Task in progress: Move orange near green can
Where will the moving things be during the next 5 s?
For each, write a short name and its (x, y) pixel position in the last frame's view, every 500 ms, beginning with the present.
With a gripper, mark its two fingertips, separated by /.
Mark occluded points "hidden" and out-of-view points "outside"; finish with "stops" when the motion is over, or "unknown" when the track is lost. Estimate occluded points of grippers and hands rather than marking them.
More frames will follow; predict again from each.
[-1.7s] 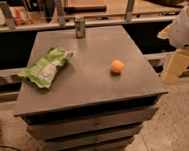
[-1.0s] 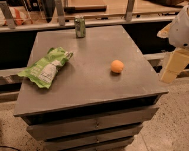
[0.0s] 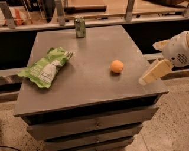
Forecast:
orange: (117, 67) (117, 67) (117, 67) (117, 67) (117, 67) (117, 67) (117, 67) (117, 66) (116, 65) (111, 56) (106, 48)
robot gripper: (141, 82)/(153, 45) (135, 85)/(150, 50) (132, 86)/(147, 52) (130, 86)/(145, 52) (124, 84)/(139, 51) (118, 81)/(132, 51) (114, 80)/(127, 51) (112, 76)/(121, 55) (111, 70)/(115, 59) (106, 62)/(110, 50) (102, 53)/(106, 42)

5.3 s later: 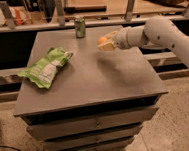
orange: (103, 42) (100, 35) (99, 35) (97, 36) (93, 36) (91, 36) (90, 35) (91, 35) stops
robot gripper: (99, 47)/(103, 37) (96, 40)/(101, 30) (95, 39)/(100, 29) (93, 40)/(98, 31) (89, 40)/(94, 32) (87, 40)/(92, 31) (86, 40)/(92, 31) (85, 40)/(93, 30) (84, 41)/(95, 29) (83, 43)/(100, 26) (87, 42)/(103, 24)

